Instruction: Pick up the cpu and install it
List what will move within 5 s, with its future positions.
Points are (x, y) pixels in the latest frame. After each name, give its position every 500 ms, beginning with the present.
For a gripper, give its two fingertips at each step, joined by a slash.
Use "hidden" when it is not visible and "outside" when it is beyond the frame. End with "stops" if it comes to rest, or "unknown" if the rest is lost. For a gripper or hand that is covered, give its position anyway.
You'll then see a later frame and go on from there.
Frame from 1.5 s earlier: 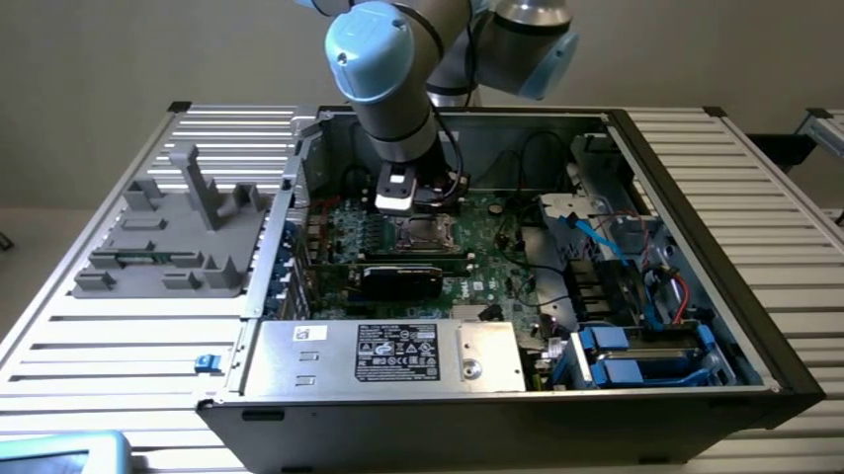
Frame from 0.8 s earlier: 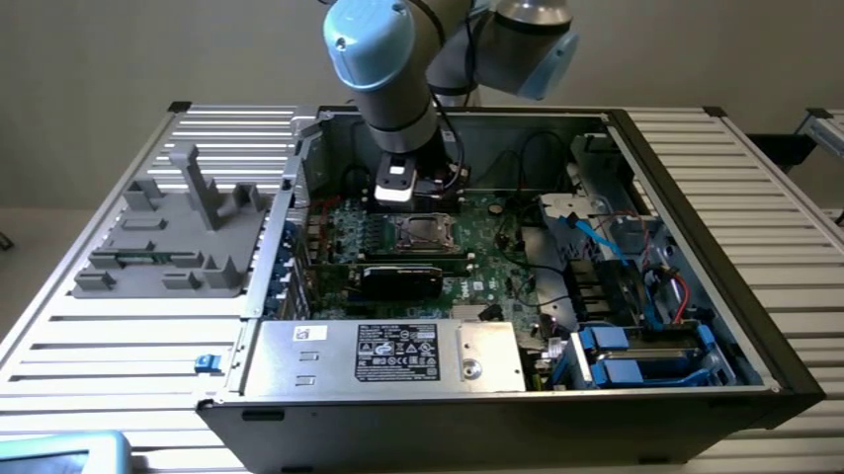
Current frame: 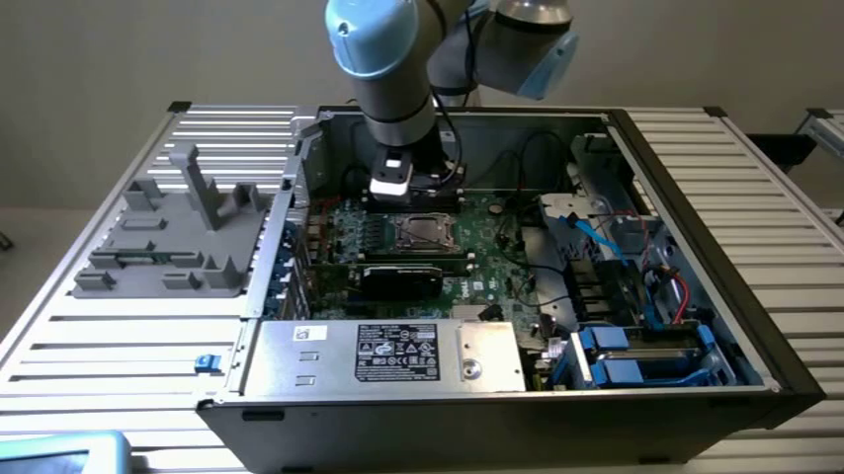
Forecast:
gripper: (426, 201)/(426, 201) (423, 202)/(423, 202) (423, 194)/(424, 194) (423, 192)/(423, 192) (416, 197)/(417, 197) (412, 202)/(412, 202) (411, 202)/(411, 202) (411, 204)/(411, 204) (407, 205)/(408, 205) (407, 202)/(408, 202) (408, 190)/(408, 190)

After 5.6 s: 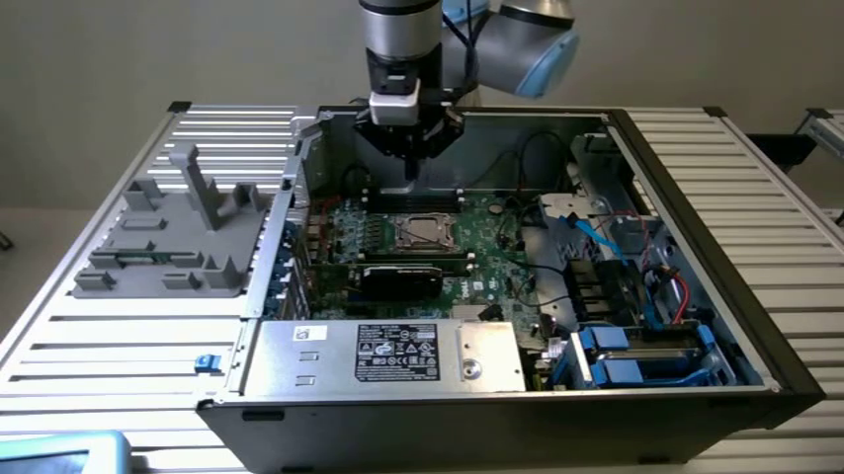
gripper: (414, 175)/(414, 175) (419, 171)/(419, 171) (419, 171)/(419, 171) (419, 171)/(419, 171) (419, 171)/(419, 171) (417, 171)/(418, 171) (415, 171)/(416, 171) (411, 176)/(411, 176) (408, 183)/(409, 183) (408, 196)/(408, 196) (408, 203)/(408, 203)

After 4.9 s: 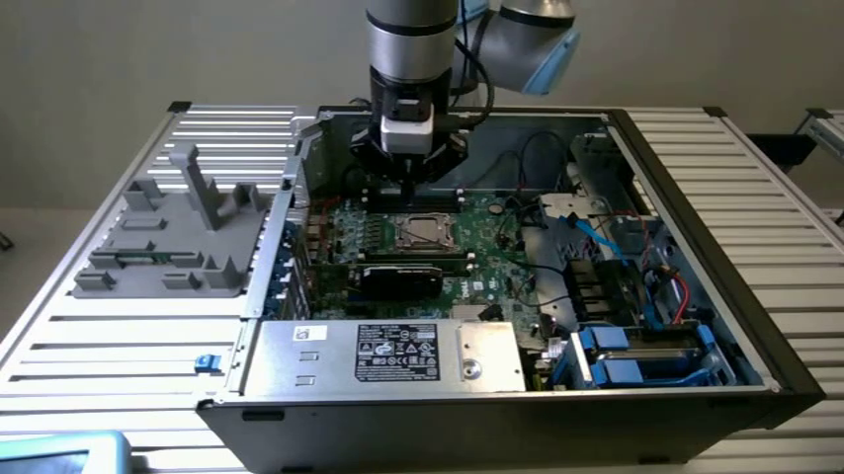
gripper: (408, 202)/(408, 202) (408, 205)/(408, 205) (408, 206)/(408, 206) (407, 203)/(408, 204) (407, 202)/(408, 202) (407, 206)/(408, 206) (406, 206)/(407, 206) (402, 209)/(403, 209) (402, 216)/(403, 216) (402, 224)/(403, 224) (402, 227)/(403, 227)

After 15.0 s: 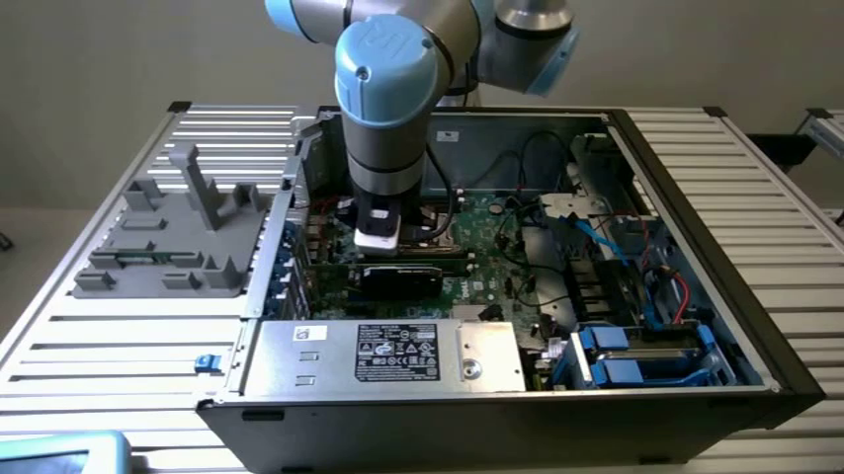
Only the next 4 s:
gripper: (387, 244)/(388, 244) (387, 245)/(387, 245) (386, 244)/(387, 244) (386, 234)/(387, 234) (389, 221)/(389, 221) (395, 208)/(396, 209) (401, 198)/(401, 198) (406, 194)/(407, 194) (407, 195)/(407, 195)

